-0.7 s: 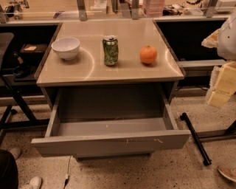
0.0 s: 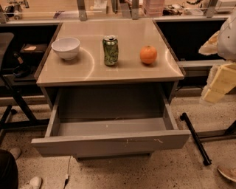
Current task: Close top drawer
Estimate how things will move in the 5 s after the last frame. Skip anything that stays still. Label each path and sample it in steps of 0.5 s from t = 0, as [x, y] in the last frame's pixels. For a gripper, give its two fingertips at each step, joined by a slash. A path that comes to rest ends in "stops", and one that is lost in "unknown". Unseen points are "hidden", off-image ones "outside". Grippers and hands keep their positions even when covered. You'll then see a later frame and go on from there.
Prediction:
robot gripper: [199, 52]/[203, 102] [198, 59]/[201, 93] [198, 67]/[199, 85] [196, 79]/[197, 85] [193, 97]/[195, 103] [190, 115]/[191, 121] [185, 133]/[185, 138] [177, 134]/[177, 140] [168, 136]/[168, 142] [161, 137]/[161, 142] [158, 135]/[159, 140]

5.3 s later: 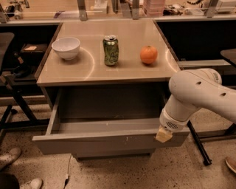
gray drawer: [111, 118] [111, 116] [111, 114] [111, 111] [111, 106] [110, 106] [110, 103] [110, 99] [110, 97] stops
robot gripper: [157, 134]/[157, 140] [154, 132]/[154, 137] [153, 130]/[153, 135] [152, 127]/[152, 132] [153, 118]/[153, 123] [153, 116]/[153, 121] [152, 114]/[152, 119] [152, 109]/[152, 113] [150, 100]/[150, 105] [154, 102]/[154, 107] [157, 104]/[158, 109]

